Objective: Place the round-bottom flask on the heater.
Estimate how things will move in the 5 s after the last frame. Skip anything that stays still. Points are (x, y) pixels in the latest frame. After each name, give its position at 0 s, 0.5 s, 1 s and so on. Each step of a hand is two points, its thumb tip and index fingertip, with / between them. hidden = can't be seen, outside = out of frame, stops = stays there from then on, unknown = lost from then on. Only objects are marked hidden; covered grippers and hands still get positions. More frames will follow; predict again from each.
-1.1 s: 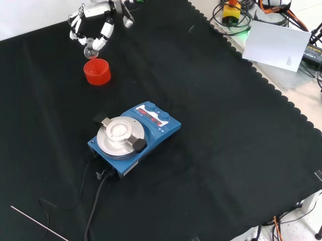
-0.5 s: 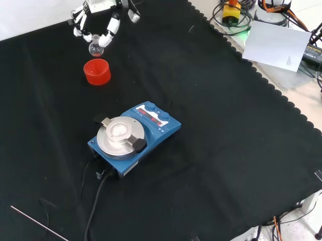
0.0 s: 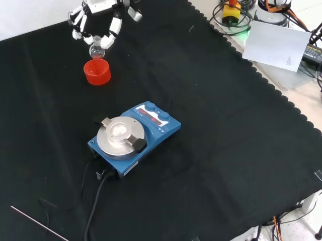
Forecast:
clear round-bottom flask: (97, 49) (98, 60) (99, 72) (102, 83) (109, 93) (116, 103) (121, 111) (123, 117) (122, 120) (120, 123) (119, 125)
robot hand: (102, 45)/(92, 41) (104, 56)/(93, 53) (106, 67)/(95, 66) (109, 78)/(97, 77) (116, 88)/(104, 88) (123, 98)/(111, 99) (128, 105)/(117, 107) (130, 110)/(119, 113) (128, 113)/(117, 116) (126, 115)/(116, 118) (125, 117)/(115, 120)

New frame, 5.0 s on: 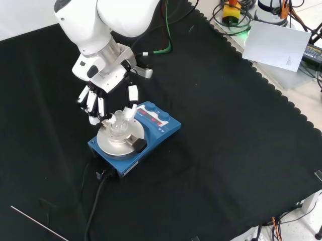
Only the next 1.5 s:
robot hand: (125, 117)/(115, 120) (125, 119)/(115, 123) (122, 119)/(111, 123) (129, 116)/(101, 122)

